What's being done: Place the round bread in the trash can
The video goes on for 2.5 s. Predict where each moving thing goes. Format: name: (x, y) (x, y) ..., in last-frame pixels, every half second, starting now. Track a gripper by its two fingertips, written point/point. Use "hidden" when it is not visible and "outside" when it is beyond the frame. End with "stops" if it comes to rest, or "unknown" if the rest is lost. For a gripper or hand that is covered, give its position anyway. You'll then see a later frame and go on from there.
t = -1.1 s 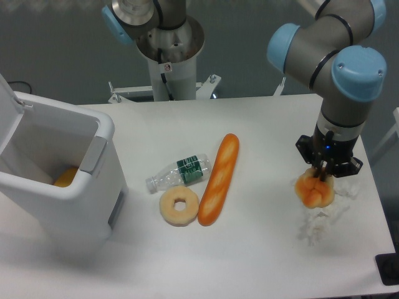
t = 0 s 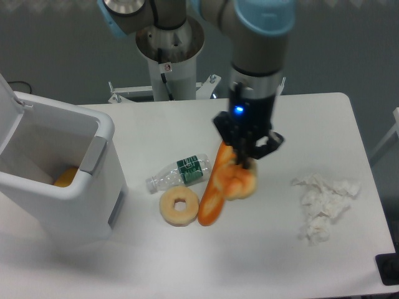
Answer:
round knotted bread roll: (236, 180) (159, 168) (79, 149) (77, 158) (76, 167) (80, 171)
gripper: (238, 166)/(238, 166) (159, 155)/(159, 155) (92, 136)/(91, 135) (72, 138)/(56, 123) (100, 141)/(64, 116) (226, 145)/(188, 127)

